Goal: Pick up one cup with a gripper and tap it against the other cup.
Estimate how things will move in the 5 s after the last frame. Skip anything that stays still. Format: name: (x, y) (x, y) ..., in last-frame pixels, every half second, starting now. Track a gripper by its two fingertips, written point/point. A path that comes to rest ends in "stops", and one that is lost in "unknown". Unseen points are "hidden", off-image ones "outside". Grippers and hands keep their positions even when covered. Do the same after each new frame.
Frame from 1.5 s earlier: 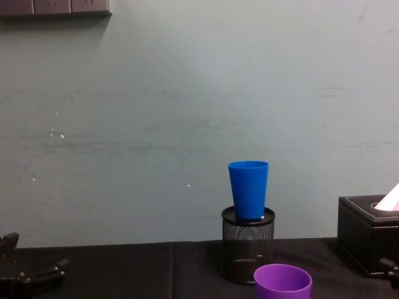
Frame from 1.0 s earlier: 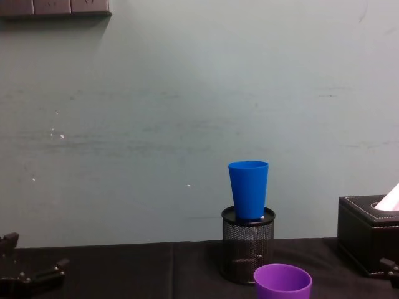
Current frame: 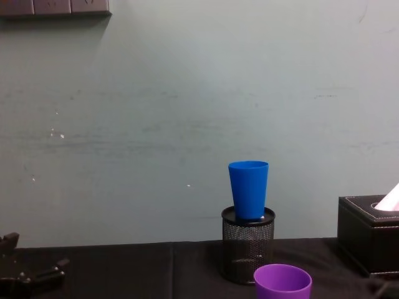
purple cup: (283, 292) (283, 292) (283, 292) (282, 281) (286, 252) (294, 221) stops
robot's right gripper: (365, 291)/outside outside/(333, 285) (250, 297)/(295, 274) (246, 290)/(281, 274) (255, 216)/(290, 205) (259, 200)/(294, 193) stops

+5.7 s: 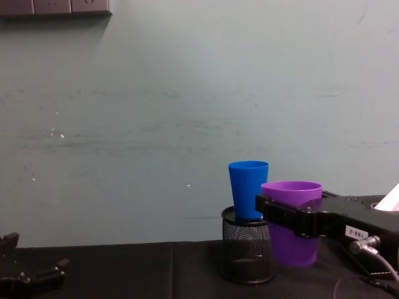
purple cup: (292, 223) (292, 223) (292, 223) (286, 221) (277, 214) (268, 205) (264, 203) (262, 201) stops
robot's right gripper: (259, 202)/(293, 194) (259, 202)/(293, 194) (259, 202)/(293, 194) (258, 201)/(293, 193) (244, 192)/(276, 186) (238, 186)/(269, 183) (239, 186)/(270, 182) (235, 184)/(265, 180) stops

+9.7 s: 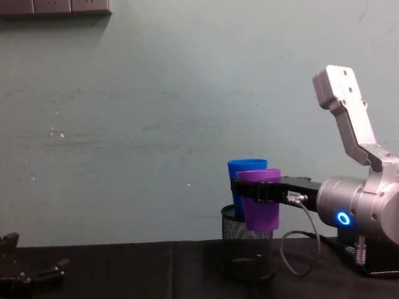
purple cup: (260, 199) (260, 199) (260, 199) (264, 205) (270, 213) (277, 222) (284, 263) (284, 286) (288, 291) stops
robot's right gripper: (234, 184)/(265, 180) (234, 184)/(265, 180) (234, 184)/(265, 180) (234, 184)/(265, 180) (234, 184)/(264, 180) (243, 201)/(277, 195) (255, 253)/(291, 242) (250, 281)/(288, 270) (245, 258)/(295, 246) (289, 225)/(342, 214) (348, 238)/outside

